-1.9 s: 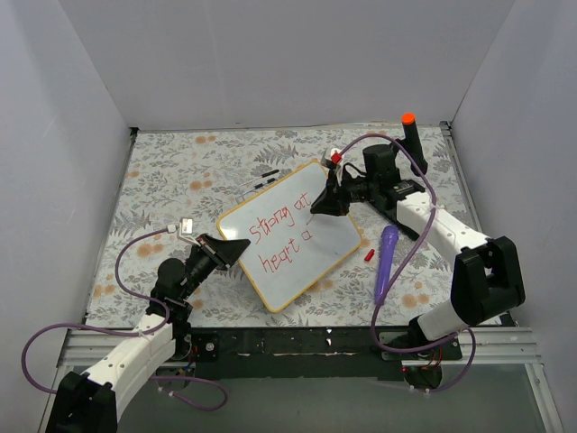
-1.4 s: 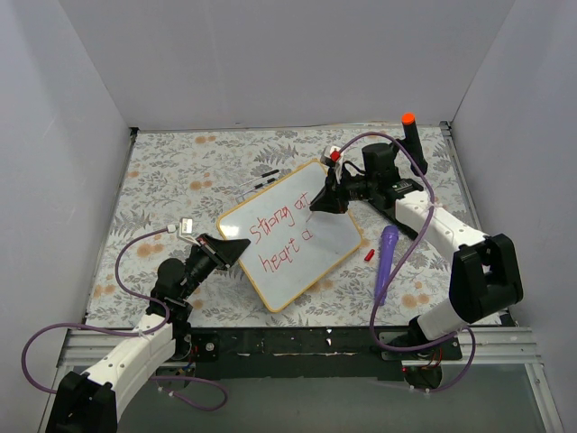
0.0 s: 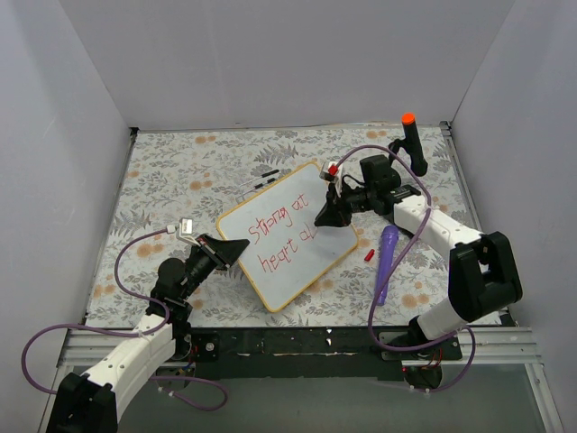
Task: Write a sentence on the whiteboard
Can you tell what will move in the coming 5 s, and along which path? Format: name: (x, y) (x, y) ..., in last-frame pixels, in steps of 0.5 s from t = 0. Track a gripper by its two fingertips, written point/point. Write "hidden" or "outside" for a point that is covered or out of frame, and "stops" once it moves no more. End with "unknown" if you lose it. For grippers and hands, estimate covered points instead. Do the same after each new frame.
red marker pen: (321, 219) (323, 212) (325, 214) (331, 211) (326, 212) (324, 212) (323, 213) (324, 216) (324, 211) (324, 208) (325, 214)
robot's right gripper: (314, 222)/(314, 220) (316, 213)/(316, 211) (319, 214)/(319, 212) (325, 212)/(325, 210) (320, 211)/(321, 209) (317, 212)/(317, 211) (317, 213)/(317, 211) (318, 217)/(319, 215) (319, 215)/(319, 214) (318, 207)/(318, 206) (320, 218)/(320, 216)

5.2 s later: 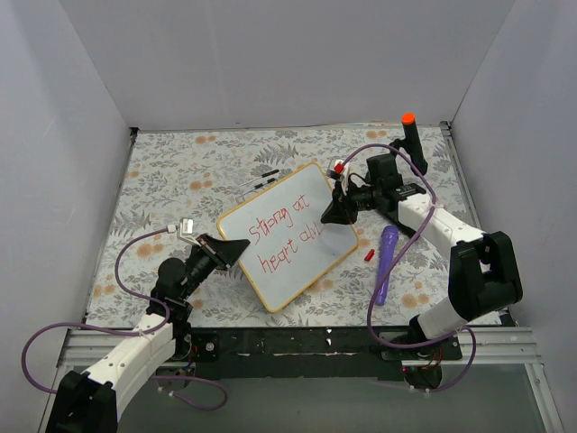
red marker pen: (326, 217) (324, 206) (325, 206) (324, 207) (324, 208) (325, 215) (326, 211) stops
robot's right gripper: (320, 219)/(321, 217) (318, 206)/(318, 204) (318, 206)/(319, 204) (318, 208)/(319, 206) (318, 209)/(318, 208) (319, 217)/(319, 215) (321, 211)/(321, 210) (327, 207)/(327, 205) (322, 212)/(322, 210) stops

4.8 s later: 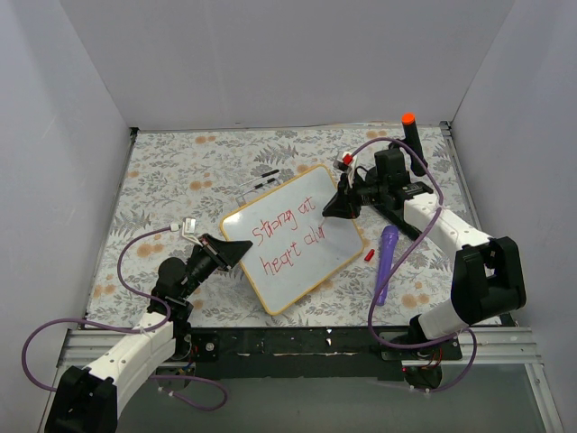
red marker pen: (327, 211) (328, 212) (329, 214) (331, 216) (339, 217) (345, 217) (347, 217) (347, 217) (346, 208) stops
robot's right gripper: (322, 212)/(323, 210) (322, 213)/(323, 211) (321, 220)/(321, 219) (327, 213)/(327, 211) (334, 211)/(335, 209) (339, 217)/(339, 215) (340, 217)/(341, 215) (341, 216)/(341, 214) (340, 208)/(340, 206) stops

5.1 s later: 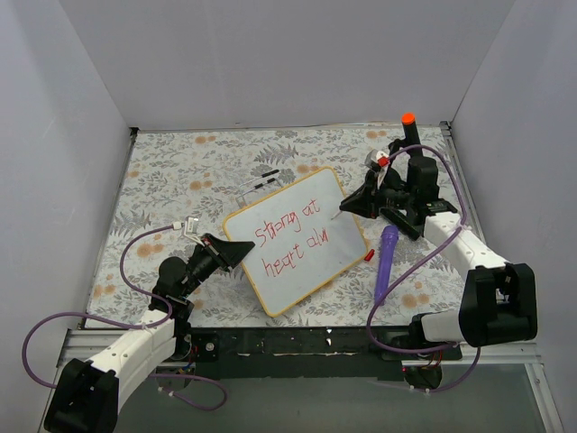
red marker pen: (346, 206) (344, 209) (341, 212) (342, 214) (343, 216) (343, 216) (343, 215) (338, 217) stops
robot's right gripper: (339, 205)/(340, 203) (335, 211)/(335, 210) (334, 212)/(335, 211) (336, 215)/(336, 213) (336, 216)/(337, 214) (337, 215)/(337, 214) (337, 215)/(337, 213) (333, 217)/(333, 216) (330, 218)/(330, 217) (331, 224)/(332, 222) (331, 214)/(332, 213)

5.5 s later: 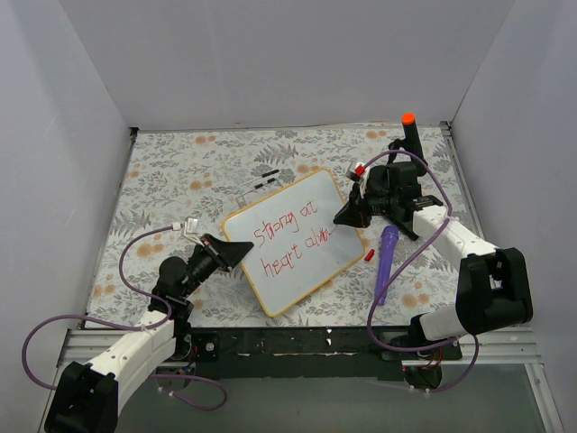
red marker pen: (339, 218) (339, 213) (339, 214) (340, 217) (341, 219) (341, 222) (341, 222) (343, 214) (349, 204) (347, 202) (345, 204)
robot's right gripper: (333, 219)/(334, 218) (334, 213)/(334, 212) (333, 214)/(334, 213) (334, 218)/(335, 217) (336, 205)/(336, 203) (336, 215)/(337, 214) (333, 227)/(333, 225) (342, 212)/(343, 210) (344, 203)/(345, 202) (342, 202)/(343, 201) (339, 205)/(340, 203)

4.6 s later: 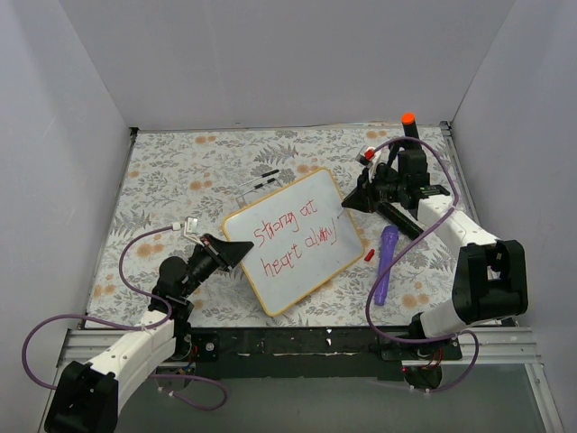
yellow-framed whiteboard: (294, 240) (294, 240) (294, 240) (294, 240) (294, 240) (294, 239) (292, 240) (290, 235) (289, 230) (286, 213) (280, 181)
red marker pen: (346, 202) (345, 204) (346, 207) (348, 209) (346, 210) (358, 203) (364, 215) (368, 218) (371, 220) stops
robot's left gripper: (251, 241)/(252, 241) (251, 241)/(252, 241) (251, 241)/(252, 241) (251, 241)/(252, 241) (251, 241)/(252, 241) (250, 241)/(251, 241) (250, 243)/(250, 243) (249, 240)/(250, 240) (249, 231)/(250, 232) (252, 212)/(253, 213) (226, 172)/(227, 172)
robot's right gripper: (342, 202)/(343, 201) (339, 205)/(340, 204) (343, 207)/(344, 205) (344, 211)/(344, 209) (339, 210)/(340, 208) (353, 203)/(353, 201) (357, 214)/(357, 212) (363, 218)/(363, 216) stops

